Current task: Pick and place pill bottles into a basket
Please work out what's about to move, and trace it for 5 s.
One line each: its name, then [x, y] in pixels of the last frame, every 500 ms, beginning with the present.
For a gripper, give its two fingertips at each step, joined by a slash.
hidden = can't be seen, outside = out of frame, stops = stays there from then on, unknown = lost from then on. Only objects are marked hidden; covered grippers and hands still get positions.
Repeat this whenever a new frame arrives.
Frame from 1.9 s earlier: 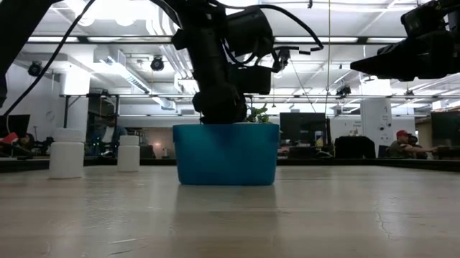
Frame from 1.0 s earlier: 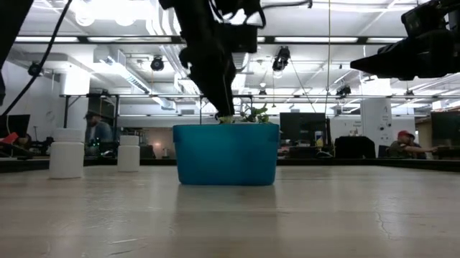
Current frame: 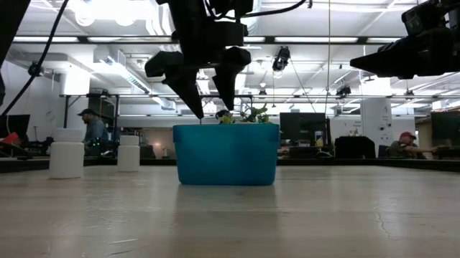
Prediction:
blue plastic basket: [226, 154] [226, 154] [226, 154] [226, 154] [226, 154] [219, 154] [211, 154] [210, 154] [214, 154] [205, 153] [202, 153]
robot's left gripper: [231, 108]/[204, 116] [229, 109]/[207, 114] [230, 109]/[206, 115] [229, 123]/[206, 128] [229, 132]/[205, 138] [229, 152]/[205, 158] [226, 156]/[203, 161] [222, 155]/[209, 158] [220, 153]/[213, 154] [224, 158]/[201, 163] [225, 167]/[203, 173]

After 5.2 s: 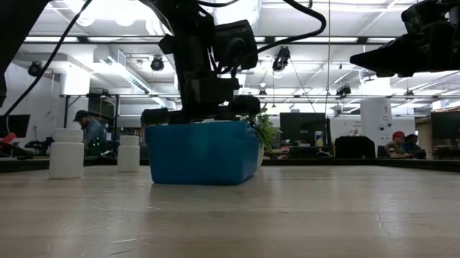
white pill bottle: hidden hidden hidden [224, 70] [229, 24] [238, 3] hidden hidden hidden hidden hidden
robot's left gripper: [223, 167]/[206, 171] [227, 154]/[210, 159] [229, 134]/[213, 139] [236, 67]/[223, 73] [241, 17]/[231, 23] outside outside outside outside outside outside
robot's right gripper: [350, 60]/[350, 60] [350, 60]/[350, 60] [349, 60]/[349, 60] [349, 62]/[349, 62] [349, 62]/[349, 62] [349, 62]/[349, 62] [349, 62]/[349, 62] [347, 59]/[347, 59] [348, 26]/[348, 26] [304, 17]/[303, 15] [275, 11]/[277, 7]

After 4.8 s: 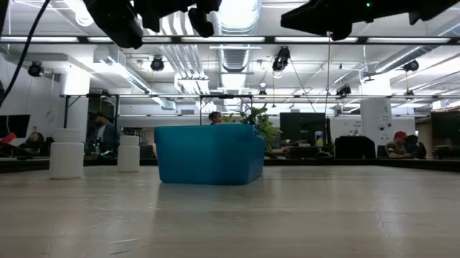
robot's right gripper: [281, 23]/[281, 18] outside outside outside outside outside outside outside outside outside outside

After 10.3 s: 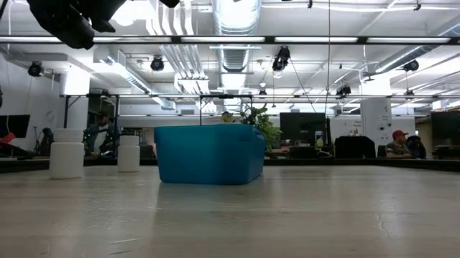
white pill bottle: hidden hidden hidden [234, 46] [228, 81] [224, 101] [225, 133] [226, 141] stops
robot's right gripper: outside outside [247, 1]/[247, 3] [232, 30]/[231, 34] [224, 68]/[223, 71] [219, 86]/[217, 88] [218, 120]/[216, 120] [216, 132]/[214, 132] stops

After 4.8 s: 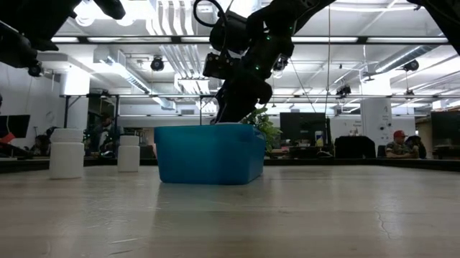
robot's left gripper: outside outside outside outside outside [120, 5]/[116, 1] [124, 19]/[116, 13] [117, 57]/[106, 53] [122, 87]/[112, 85] [104, 106]/[89, 99] [90, 120]/[68, 109]
robot's right gripper: [216, 132]/[213, 132] [214, 129]/[211, 129] [203, 80]/[200, 85] [216, 24]/[212, 30] outside/[252, 1] outside outside outside [275, 0]/[275, 0] stops

